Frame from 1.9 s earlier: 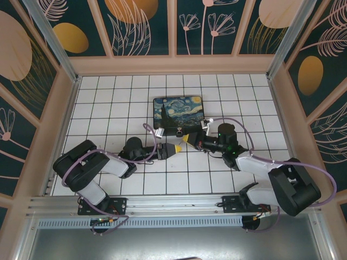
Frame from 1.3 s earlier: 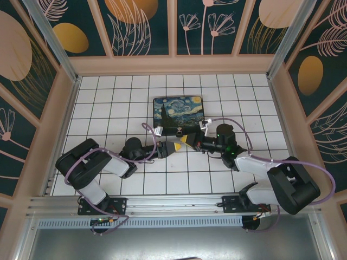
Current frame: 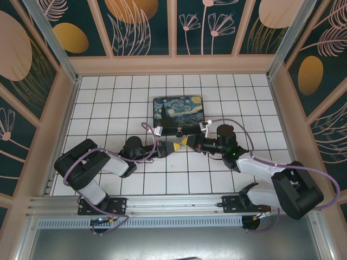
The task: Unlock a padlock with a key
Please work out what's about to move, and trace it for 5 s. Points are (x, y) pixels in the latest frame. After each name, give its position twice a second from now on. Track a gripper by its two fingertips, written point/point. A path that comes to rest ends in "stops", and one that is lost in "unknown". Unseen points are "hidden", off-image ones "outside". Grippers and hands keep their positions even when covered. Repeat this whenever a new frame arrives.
silver keys on a ring: (182, 145) (184, 145) (181, 142) (178, 132) (178, 121) (182, 130) (181, 130) (180, 129) (179, 129) (181, 131) (183, 131)
robot's left gripper: (180, 146)/(180, 146) (181, 146)/(181, 146) (178, 143)/(178, 143) (176, 130)/(176, 130) (174, 120)/(174, 120) (176, 128)/(176, 128) (175, 126)/(175, 126) (175, 127)/(175, 127) (175, 127)/(175, 127) (169, 120)/(176, 130) (168, 119)/(175, 122)
robot's right gripper: (183, 141)/(183, 141) (189, 133)/(193, 132) (189, 147)/(195, 140) (191, 121)/(195, 120) (194, 113)/(197, 117) (188, 113)/(191, 117) (183, 121)/(186, 124) (181, 124)/(182, 125) (181, 126)/(181, 126) (184, 129)/(184, 129) (187, 128)/(187, 128)

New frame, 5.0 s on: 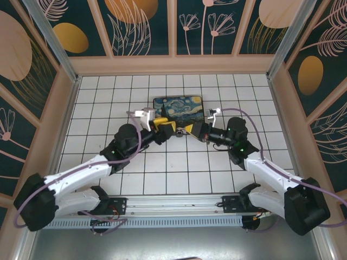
robot's left gripper: (167, 119)/(174, 122) (170, 118)/(174, 115) (179, 124)/(181, 122) (177, 124)/(180, 122) (179, 124)/(180, 123) (180, 125)/(180, 125) (182, 126)/(182, 126) (183, 128)/(183, 128) (183, 126)/(183, 126) stops
robot's right gripper: (186, 128)/(187, 128) (189, 128)/(189, 128) (187, 127)/(187, 127) (186, 128)/(186, 128) (185, 127)/(185, 127) (184, 129)/(185, 130) (192, 125)/(195, 124) (186, 132)/(187, 130) (186, 135)/(186, 134) stops

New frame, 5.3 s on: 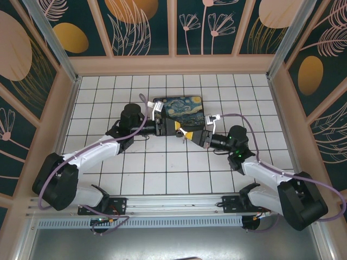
black tin box with Starry Night lid: (179, 115) (179, 115) (179, 115) (179, 115) (182, 118) (188, 125) (192, 131) (187, 133) (183, 136) (179, 138) (179, 138)
silver keys on a ring: (183, 134) (200, 126) (206, 123) (206, 123) (208, 121) (212, 117) (213, 115) (207, 125) (201, 135) (196, 143) (195, 141)
robot's left gripper: (176, 124)/(180, 124) (172, 142)/(183, 143) (177, 136)/(188, 135) (178, 134)/(184, 133) (175, 134)/(179, 135) (183, 121)/(188, 122) (182, 113)/(195, 116) (160, 87)/(171, 89) (162, 107)/(170, 110) (159, 115)/(169, 118) (168, 112)/(178, 117)
robot's right gripper: (187, 134)/(187, 134) (207, 124)/(207, 124) (209, 120)/(209, 120) (209, 120)/(209, 120) (210, 121)/(210, 121) (213, 114)/(213, 114) (217, 115)/(217, 115) (207, 127)/(207, 127) (204, 132)/(204, 132) (196, 142)/(196, 142) (197, 139)/(197, 139)

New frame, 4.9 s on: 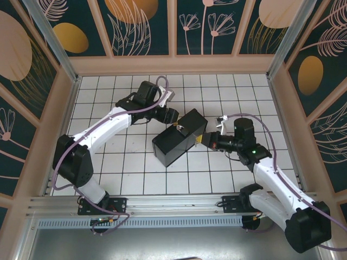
silver keys on a ring: (196, 141) (194, 141) (192, 141) (191, 141) (191, 141) (192, 141) (191, 140) (190, 140) (189, 139) (188, 138) (187, 137)
robot's left gripper: (168, 112)/(177, 115) (170, 111)/(180, 117) (170, 110)/(180, 118) (172, 111)/(181, 121) (173, 109)/(182, 119) (175, 113)/(183, 122) (175, 114)/(183, 123) (176, 114)/(183, 123) (178, 117)/(183, 124) (181, 120)/(185, 126) (181, 121)/(186, 128)
robot's right gripper: (197, 139)/(198, 139) (195, 139)/(195, 139) (194, 139)/(194, 139) (193, 139)/(193, 139) (193, 139)/(193, 139) (193, 139)/(193, 139) (194, 138)/(194, 138) (191, 139)/(191, 139) (191, 137)/(191, 137) (189, 135)/(189, 135) (188, 133)/(189, 135)

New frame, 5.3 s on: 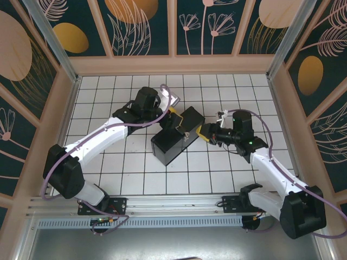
robot's left gripper: (176, 112)/(182, 117) (162, 104)/(170, 107) (159, 115)/(167, 117) (160, 116)/(168, 117) (161, 116)/(168, 117) (164, 119)/(170, 121) (166, 122)/(172, 124) (166, 123)/(171, 125) (164, 120)/(171, 121) (161, 117)/(168, 119) (161, 118)/(168, 119)
robot's right gripper: (196, 131)/(198, 133) (195, 132)/(201, 127) (190, 138)/(195, 132) (188, 135)/(191, 130) (186, 135)/(188, 132) (187, 134)/(187, 134) (186, 134)/(186, 134) (184, 137)/(185, 137) (188, 135)/(194, 130) (181, 142)/(186, 135) (183, 138)/(187, 132)

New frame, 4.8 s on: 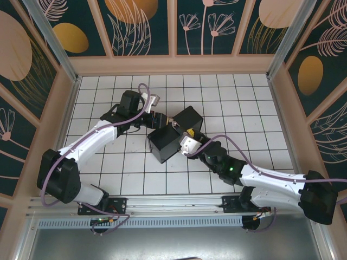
small black padlock: (178, 128) (178, 128) (178, 128) (178, 128) (178, 128) (179, 128) (183, 126) (186, 124) stops
silver keys on a ring: (184, 135) (184, 135) (183, 135) (182, 135) (182, 135) (183, 135) (188, 132) (192, 130) stops
robot's right gripper: (183, 138)/(188, 131) (184, 139)/(187, 133) (183, 139)/(186, 133) (183, 138)/(186, 134) (183, 136)/(184, 134) (183, 136)/(184, 135) (189, 132)/(190, 131) (192, 129)/(194, 129) (193, 124)/(196, 126) (189, 116)/(197, 115) (183, 125)/(192, 121)

